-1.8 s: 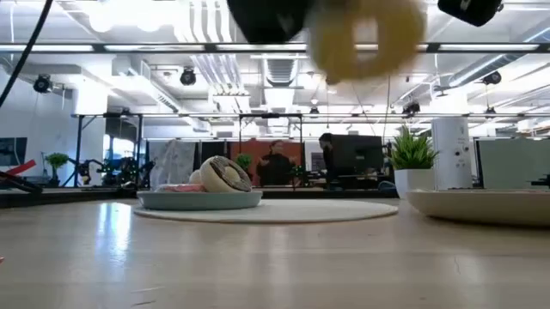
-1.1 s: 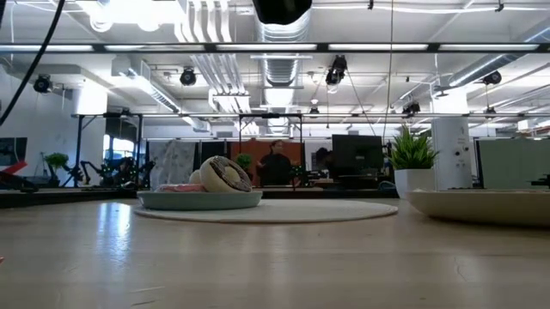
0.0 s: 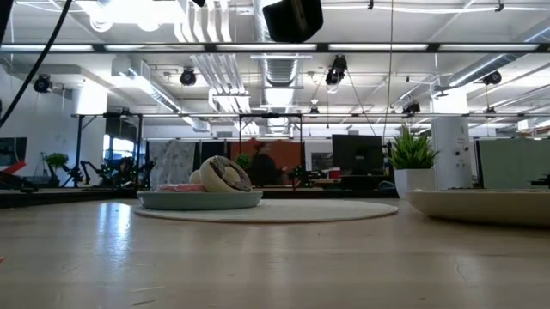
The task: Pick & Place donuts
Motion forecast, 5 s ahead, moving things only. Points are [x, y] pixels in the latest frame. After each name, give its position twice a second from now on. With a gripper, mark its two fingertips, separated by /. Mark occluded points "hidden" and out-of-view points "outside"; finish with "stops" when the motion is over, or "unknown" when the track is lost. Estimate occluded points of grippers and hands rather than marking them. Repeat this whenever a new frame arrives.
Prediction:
yellow donut: hidden hidden [529, 102] [525, 151] [522, 190] hidden hidden hidden hidden hidden hidden
robot's left gripper: outside outside outside outside [310, 5]/outside [310, 6]/outside [290, 2]/outside [306, 1]/outside [301, 10]/outside [246, 30]/[242, 10] [190, 65]/[184, 47]
robot's right gripper: outside outside [533, 80]/[533, 80] [512, 161]/[512, 161] [525, 196]/[526, 199] [506, 173]/[508, 177] [523, 146]/[517, 151] [508, 55]/[502, 71] outside/[451, 17] outside/[446, 5] [445, 24]/[439, 39]

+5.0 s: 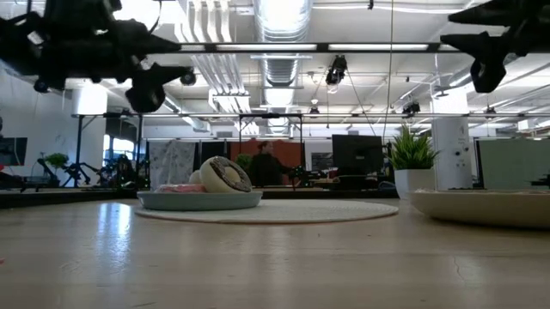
robot's left gripper: [190, 65]/[184, 47] [167, 92]/[161, 75] [155, 90]/[149, 70] [131, 50]/[118, 27] [123, 32]/[108, 9] [113, 62]/[92, 48] [118, 70]/[99, 54] stops
robot's right gripper: [445, 24]/[439, 39] [443, 50]/[438, 64] [441, 71]/[437, 82] [441, 64]/[436, 77] [441, 65]/[436, 78] [441, 65]/[436, 77] [441, 64]/[436, 78] [441, 66]/[436, 78] [475, 37]/[457, 47] [473, 50]/[455, 58] [472, 51]/[455, 58]

